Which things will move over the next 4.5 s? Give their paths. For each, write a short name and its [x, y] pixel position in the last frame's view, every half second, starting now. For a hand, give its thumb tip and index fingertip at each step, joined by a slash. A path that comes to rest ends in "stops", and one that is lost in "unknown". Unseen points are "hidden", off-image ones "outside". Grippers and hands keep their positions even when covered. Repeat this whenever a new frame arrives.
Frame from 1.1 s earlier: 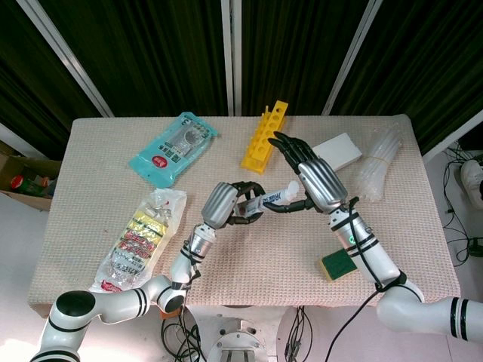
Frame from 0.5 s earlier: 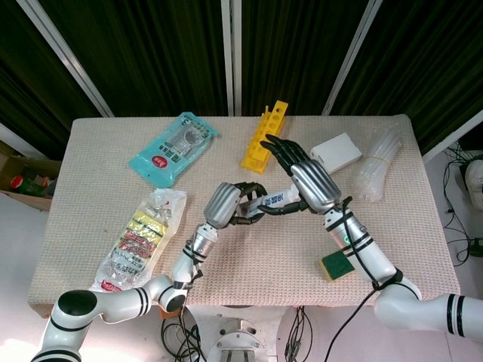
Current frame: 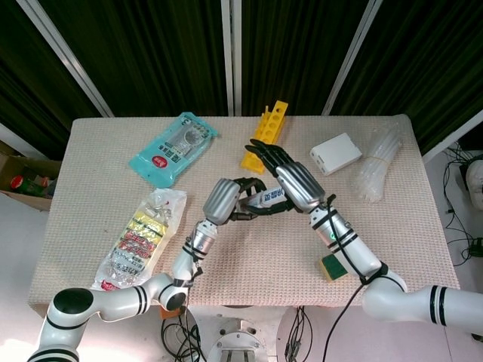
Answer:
white toothpaste tube: [267, 198] [264, 196] [262, 194] [261, 192] [260, 193] [257, 194] [247, 195] [237, 199] [244, 211] [244, 210]
left robot hand: [257, 214]/[266, 190] [258, 210]/[263, 188] [258, 206]/[260, 186] [258, 203]/[258, 185] [257, 203]/[257, 185] [255, 204]/[255, 186] [250, 207]/[245, 186] [237, 209]/[234, 184] [227, 220]/[226, 169] [158, 236]/[144, 184]
right robot hand: [245, 207]/[245, 146] [249, 203]/[251, 143] [254, 198]/[259, 140] [258, 196]/[263, 140] [256, 196]/[260, 141] [250, 196]/[253, 141] [256, 193]/[259, 135] [317, 175]/[329, 112] [341, 185]/[358, 126] [377, 225]/[408, 178]

